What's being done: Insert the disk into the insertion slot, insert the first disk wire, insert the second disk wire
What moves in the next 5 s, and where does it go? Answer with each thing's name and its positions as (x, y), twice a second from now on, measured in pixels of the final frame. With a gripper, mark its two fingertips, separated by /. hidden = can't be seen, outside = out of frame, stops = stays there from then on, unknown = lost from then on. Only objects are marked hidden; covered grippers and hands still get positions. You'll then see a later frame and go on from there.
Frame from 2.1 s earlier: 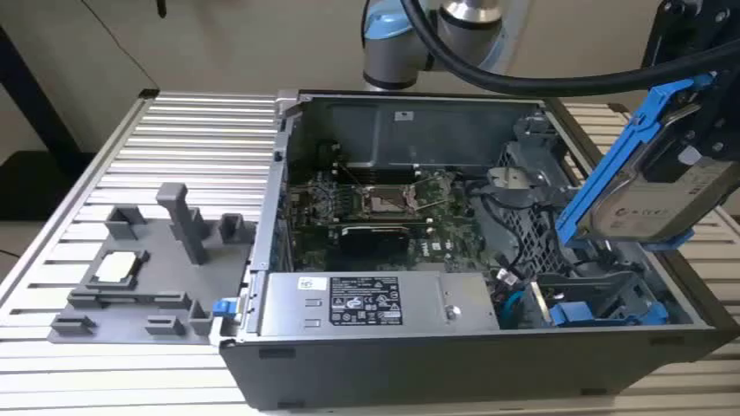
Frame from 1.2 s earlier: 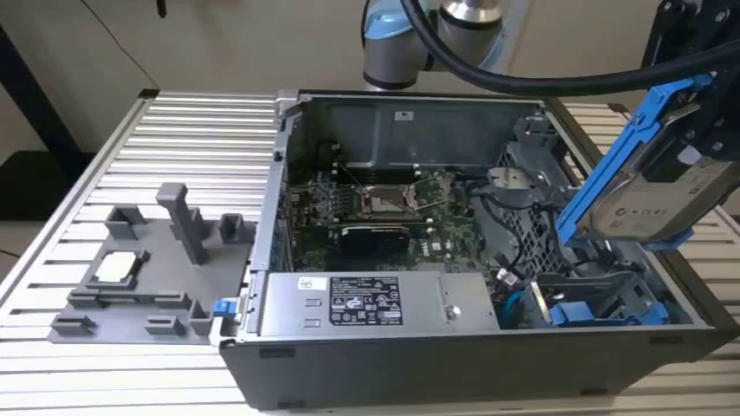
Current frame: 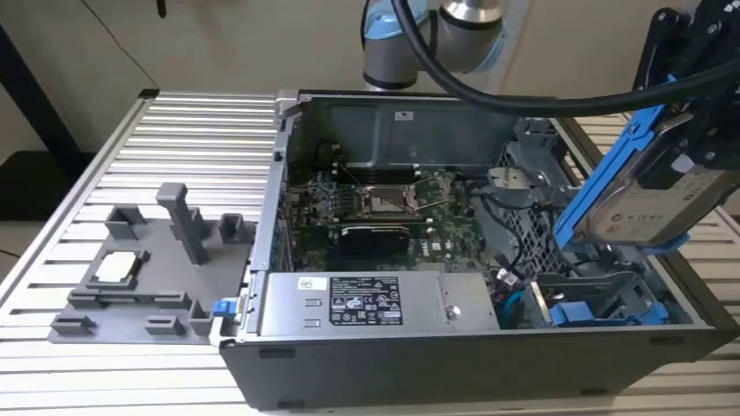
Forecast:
hard disk in blue caddy: (666, 178) (664, 187) (662, 194) (660, 200) (658, 206) (657, 213) (655, 215) (651, 219) (647, 223) (644, 226) (640, 228)
gripper: (636, 163)/(653, 183) (636, 174)/(653, 194) (634, 181)/(651, 201) (634, 188)/(651, 208) (633, 195)/(651, 216) (634, 200)/(652, 220) (632, 203)/(650, 223) (628, 207)/(646, 227) (626, 210)/(643, 230) (624, 212)/(641, 232) (622, 214)/(639, 234)

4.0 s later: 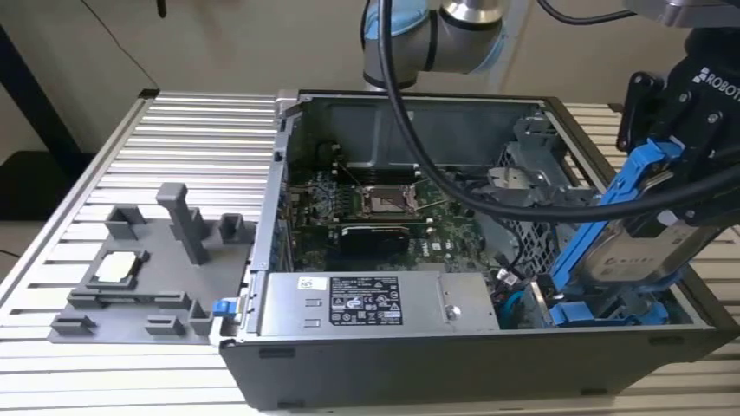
hard disk in blue caddy: (647, 223) (644, 226) (640, 228) (637, 231) (633, 234) (630, 236) (629, 239) (626, 244) (623, 249) (621, 253) (614, 258)
gripper: (626, 210)/(643, 230) (624, 212)/(641, 232) (622, 214)/(639, 234) (619, 217)/(635, 237) (614, 220)/(630, 240) (612, 222)/(628, 243) (612, 225)/(627, 245) (611, 228)/(626, 248) (607, 232)/(621, 252) (603, 237)/(617, 257) (598, 243)/(611, 263)

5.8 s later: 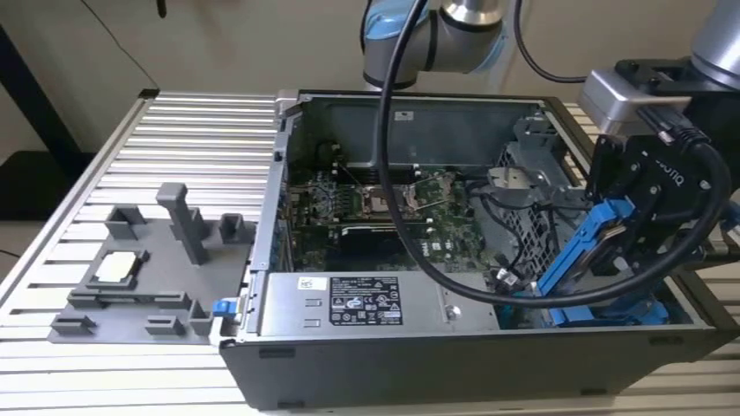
hard disk in blue caddy: (610, 263) (610, 267) (610, 270) (610, 270) (609, 269) (607, 268) (601, 274) (577, 307) stops
gripper: (594, 249)/(606, 269) (593, 249)/(606, 270) (590, 243)/(610, 276) (590, 244)/(610, 276) (592, 250)/(605, 270) (592, 249)/(604, 268) (590, 247)/(602, 266) (589, 245)/(604, 268) (595, 234)/(613, 260) (604, 226)/(622, 253) (610, 217)/(627, 244)

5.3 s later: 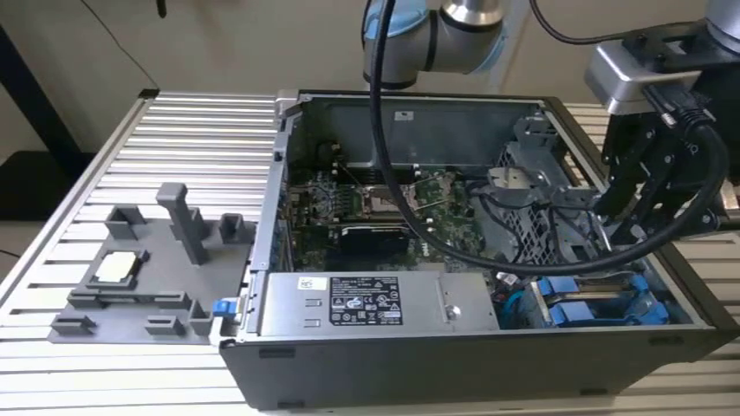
gripper: (608, 210)/(624, 237) (609, 209)/(625, 236) (615, 209)/(632, 236) (615, 205)/(631, 231) (619, 205)/(635, 231) (620, 205)/(637, 231) (617, 204)/(635, 230) (615, 204)/(633, 230) (615, 204)/(633, 230) (621, 214)/(626, 221) (621, 214)/(626, 221)

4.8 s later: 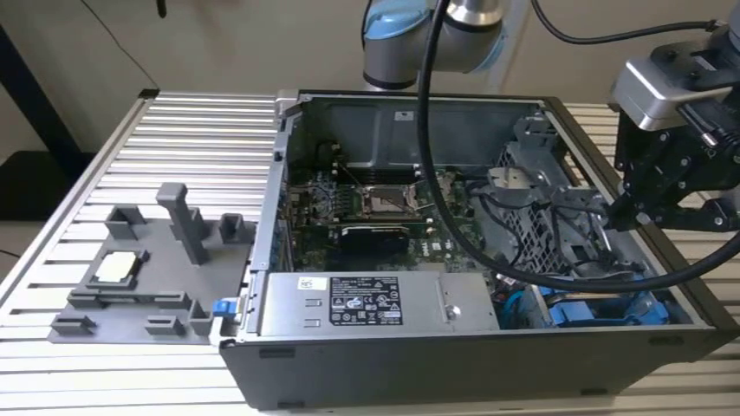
gripper: (621, 214)/(626, 221) (621, 214)/(627, 222) (623, 222)/(629, 230) (621, 228)/(627, 236) (623, 234)/(629, 242) (624, 238)/(630, 246) (622, 242)/(627, 250) (623, 248)/(628, 256) (621, 254)/(626, 261) (620, 257)/(626, 265) (622, 260)/(627, 268)

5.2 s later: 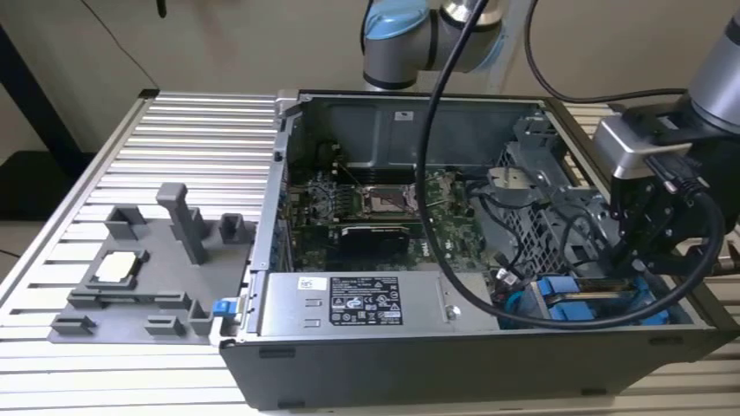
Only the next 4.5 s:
gripper: (622, 261)/(627, 269) (622, 263)/(627, 271) (621, 264)/(626, 272) (620, 266)/(626, 274) (620, 267)/(625, 275) (618, 270)/(623, 278) (616, 272)/(621, 279) (614, 269)/(623, 283) (623, 259)/(633, 273) (635, 245)/(646, 259)

